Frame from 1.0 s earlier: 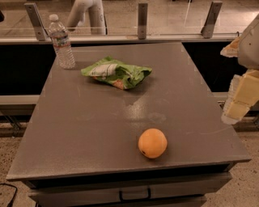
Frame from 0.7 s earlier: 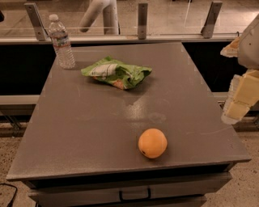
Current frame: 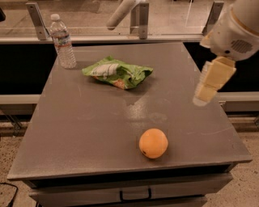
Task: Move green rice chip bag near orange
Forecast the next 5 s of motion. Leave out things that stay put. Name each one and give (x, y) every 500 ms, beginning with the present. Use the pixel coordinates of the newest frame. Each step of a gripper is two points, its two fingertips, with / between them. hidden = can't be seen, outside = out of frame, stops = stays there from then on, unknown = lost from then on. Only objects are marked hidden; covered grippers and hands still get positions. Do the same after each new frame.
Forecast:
green rice chip bag: (117, 73) (117, 73) (117, 73) (117, 73) (117, 73) (117, 73) (117, 73) (118, 73) (121, 74) (131, 77) (138, 82)
robot gripper: (199, 102)/(201, 43) (176, 88)/(184, 38) (154, 80)/(167, 40) (144, 83)/(157, 44) (135, 86)/(148, 49) (127, 89)/(139, 55) (124, 89)/(133, 62) (124, 88)/(131, 69) (129, 87)/(133, 75) (139, 88)/(142, 76) (149, 94)/(150, 80)

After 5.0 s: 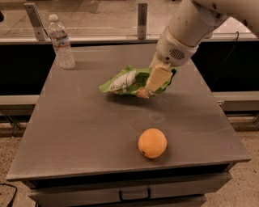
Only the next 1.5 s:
green rice chip bag: (138, 82) (140, 91) (143, 99) (147, 104)
robot gripper: (149, 94)/(150, 80) (157, 103)/(156, 89) (163, 112)/(161, 96) (168, 117)/(166, 102)

